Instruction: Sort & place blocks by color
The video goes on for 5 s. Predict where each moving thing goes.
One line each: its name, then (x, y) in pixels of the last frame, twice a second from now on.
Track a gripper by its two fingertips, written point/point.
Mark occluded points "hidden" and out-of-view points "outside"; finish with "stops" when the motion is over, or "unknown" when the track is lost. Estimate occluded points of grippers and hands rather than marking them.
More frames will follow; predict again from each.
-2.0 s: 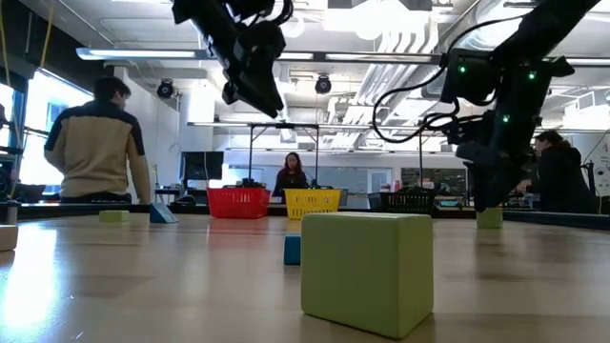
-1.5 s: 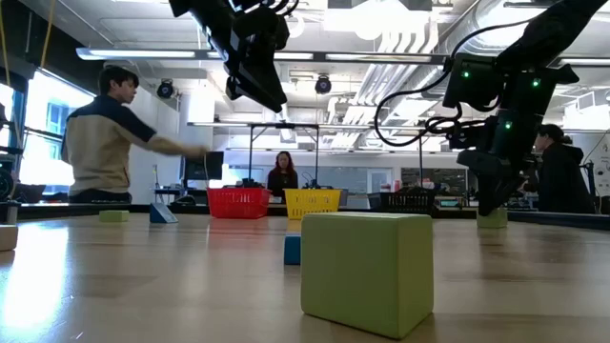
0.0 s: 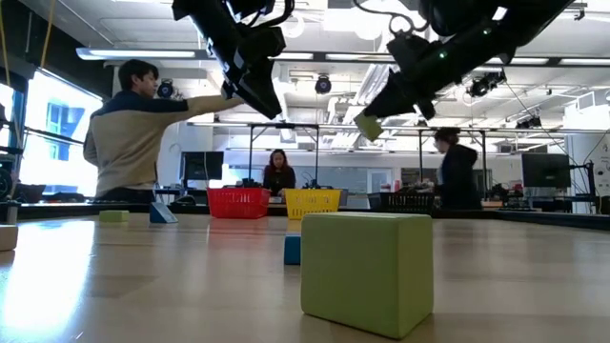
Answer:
small green cube: (368, 126) (347, 136) (323, 157) (309, 178) hidden hidden hidden hidden hidden hidden hidden
robot's left gripper: (274, 116)/(278, 113) (267, 120)/(272, 117) (260, 124)/(265, 121) (259, 125)/(263, 122) (259, 125)/(263, 122) (238, 132)/(241, 130) (214, 129)/(214, 126) (186, 118)/(185, 114) (139, 127)/(135, 123) (91, 123)/(95, 117) (37, 130)/(62, 122)
robot's right gripper: (365, 114)/(365, 114) (340, 112)/(340, 112) (322, 152)/(322, 152) (305, 177)/(306, 177) (311, 178)/(312, 178) (314, 173)/(321, 173) (331, 150)/(336, 151) (348, 160)/(348, 160) stops

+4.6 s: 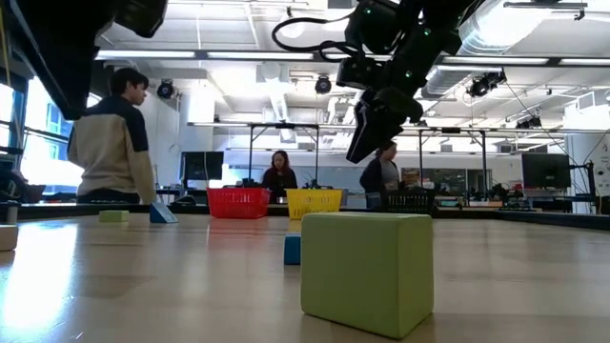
plain wooden block: (7, 237) (7, 237) (7, 237) (7, 237) hidden hidden hidden hidden (150, 174) (216, 151) (237, 152)
robot's left gripper: (83, 122)/(89, 115) (31, 131)/(58, 123) (30, 174)/(64, 170) (11, 203)/(48, 204) outside/(14, 256) outside outside (23, 246)/(32, 250) (176, 173)/(185, 174) (228, 141)/(236, 143) (247, 144)/(254, 144)
robot's right gripper: (353, 161)/(349, 159) (353, 161)/(349, 159) (356, 163)/(353, 162) (359, 165)/(355, 163) (359, 165)/(356, 164) (359, 164)/(355, 163) (359, 165)/(355, 163) (361, 165)/(358, 164) (363, 163)/(359, 164) (357, 150)/(353, 153) (338, 123)/(333, 130)

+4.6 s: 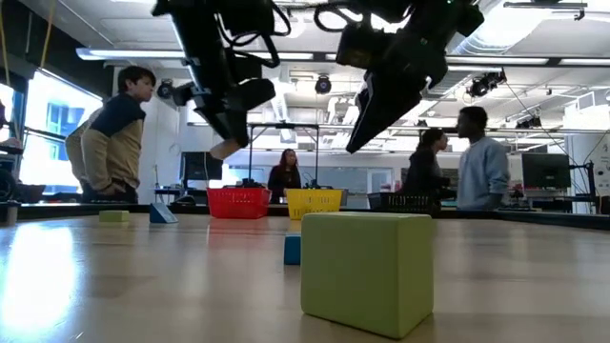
plain wooden block: (226, 149) (240, 152) hidden hidden hidden hidden hidden hidden hidden hidden hidden
robot's left gripper: (234, 141)/(242, 143) (243, 147)/(251, 147) (236, 176)/(244, 176) (234, 178)/(248, 177) (252, 155)/(265, 149) (268, 135)/(280, 127) (274, 131)/(285, 121) stops
robot's right gripper: (354, 145)/(350, 149) (331, 117)/(327, 124) (328, 106)/(324, 115) (350, 99)/(336, 112) (443, 153)/(426, 162) (568, 169)/(537, 177) outside outside outside outside (580, 231)/(565, 226)

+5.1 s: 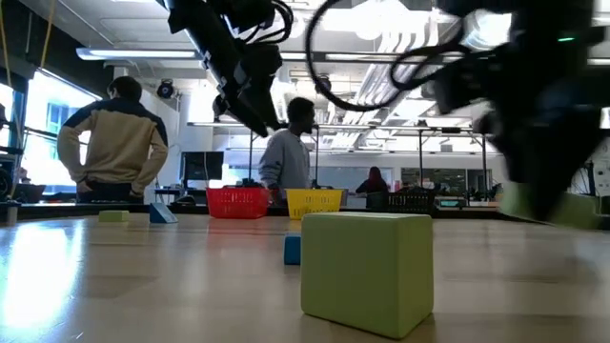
long green block: (550, 206) (401, 177) (336, 153) (322, 149) (319, 172) hidden hidden hidden hidden hidden hidden
robot's left gripper: (266, 135)/(276, 130) (223, 141)/(231, 142) (206, 139)/(210, 143) (207, 143)/(202, 147) (204, 147)/(194, 146) (188, 159)/(176, 159) (182, 168)/(167, 168) (172, 181)/(156, 180) (165, 197)/(148, 198) (169, 211)/(152, 213) (169, 212)/(154, 214)
robot's right gripper: (530, 218)/(520, 214) (376, 180)/(377, 179) (316, 148)/(320, 148) (311, 130)/(317, 131) (309, 166)/(315, 169) (310, 173)/(318, 177) (310, 172)/(323, 178) (313, 141)/(324, 147) (321, 123)/(332, 130) (323, 128)/(334, 134) (323, 129)/(334, 135)

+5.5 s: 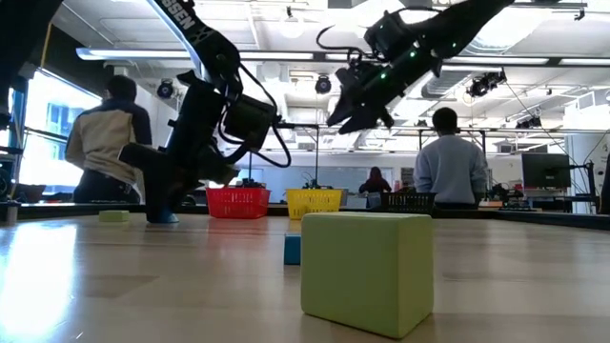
blue triangular block: (162, 214) (211, 213) (281, 195) (341, 133) (356, 101) hidden hidden hidden hidden hidden hidden
robot's left gripper: (164, 218)/(156, 219) (202, 218)/(195, 220) (284, 200)/(282, 204) (338, 136)/(342, 141) (354, 101)/(360, 105) (364, 70)/(371, 74) (363, 68)/(371, 72) (358, 71)/(370, 79) (326, 111)/(336, 124) (291, 128)/(293, 132) (205, 122)/(195, 116)
robot's right gripper: (328, 125)/(338, 132) (350, 104)/(358, 114) (355, 83)/(362, 99) (357, 84)/(365, 101) (357, 85)/(365, 101) (349, 79)/(358, 95) (350, 82)/(352, 87) (361, 98)/(363, 101) (391, 138)/(393, 139) (388, 177)/(391, 176) (387, 187)/(391, 186)

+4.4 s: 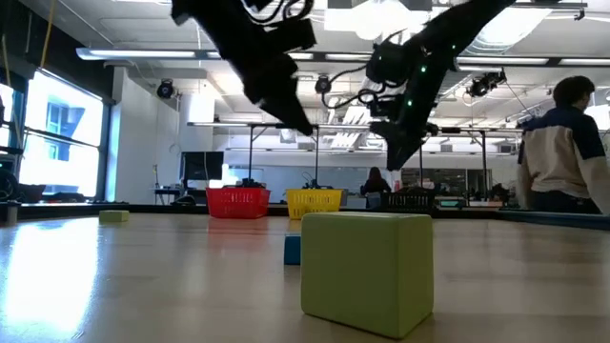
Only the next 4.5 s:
robot's left gripper: (307, 129)/(311, 134) (221, 121)/(213, 117) (200, 124)/(189, 111) (198, 125)/(186, 111) (200, 126)/(192, 114) (200, 127)/(193, 114) (201, 127)/(194, 114) (206, 124)/(202, 110) (211, 121)/(207, 106) (213, 119)/(210, 104)
robot's right gripper: (390, 170)/(393, 169) (387, 187)/(390, 186) (384, 187)/(389, 186) (378, 163)/(389, 166) (372, 119)/(375, 131) (377, 32)/(362, 60) outside outside (413, 85)/(316, 109) (470, 193)/(326, 195)

